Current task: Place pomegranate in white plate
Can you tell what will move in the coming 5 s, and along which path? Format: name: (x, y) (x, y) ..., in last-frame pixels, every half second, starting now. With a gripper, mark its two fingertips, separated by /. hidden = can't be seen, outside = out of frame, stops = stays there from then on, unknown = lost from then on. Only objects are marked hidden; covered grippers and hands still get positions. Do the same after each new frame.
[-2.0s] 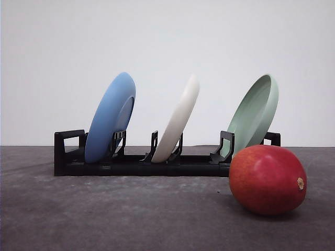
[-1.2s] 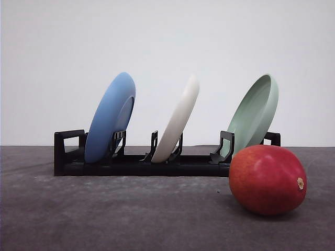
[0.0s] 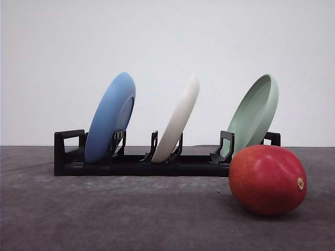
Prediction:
white plate: (176, 119) (176, 119) (176, 119) (176, 119) (176, 119) (176, 119) (174, 119) (172, 103) (171, 77) (148, 67) (106, 72)
robot's left gripper: outside outside (105, 17)/(118, 10) (171, 65)/(188, 62) (188, 102)/(206, 102) (192, 110)/(198, 110) (195, 111)/(196, 111) (193, 93)/(193, 93) (190, 49)/(191, 49) outside outside

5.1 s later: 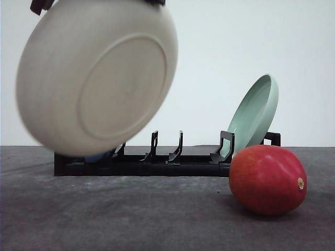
white plate: (97, 73) (119, 119) (136, 163) (129, 184) (125, 196) stops
red pomegranate: (267, 180) (267, 180) (267, 180) (267, 180) (267, 180) (267, 180) (267, 180) (267, 180) (267, 180) (272, 180) (279, 181)
robot's left gripper: outside (180, 87)/(180, 87) (204, 156)/(205, 157) (196, 181)/(197, 184) (175, 168)/(191, 185) (96, 87)/(111, 74) (19, 69)/(37, 61) (8, 61)/(26, 54) stops
robot's right gripper: outside outside outside outside outside outside outside outside (293, 84)/(318, 100) (236, 140)/(270, 152) (239, 188)/(272, 195)

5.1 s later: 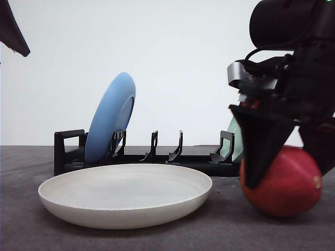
red pomegranate: (281, 181) (235, 177) (185, 172) (136, 168) (135, 169) stops
robot's left gripper: (8, 61)/(26, 54) (8, 61)/(26, 54) (8, 61)/(26, 54) (8, 61)/(26, 54) (8, 61)/(26, 54) (8, 61)/(26, 54) (8, 61)/(26, 54) (7, 62)/(26, 55) (15, 59)/(15, 59) (17, 58)/(17, 58) outside
robot's right gripper: (244, 189)/(276, 196) (196, 123)/(225, 133) (115, 160)/(148, 166) (105, 176)/(138, 180) (95, 181)/(140, 185) (107, 126)/(146, 136) (204, 119)/(236, 130) (254, 124)/(290, 139) (272, 131)/(273, 132) (270, 129)/(272, 129) (270, 129)/(272, 129)

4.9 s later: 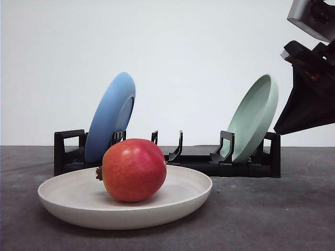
robot's right gripper: (270, 129)/(272, 129) (270, 129)/(272, 129) (270, 129)/(272, 129) (270, 129)/(272, 129) (277, 124)/(278, 124) outside outside outside stops

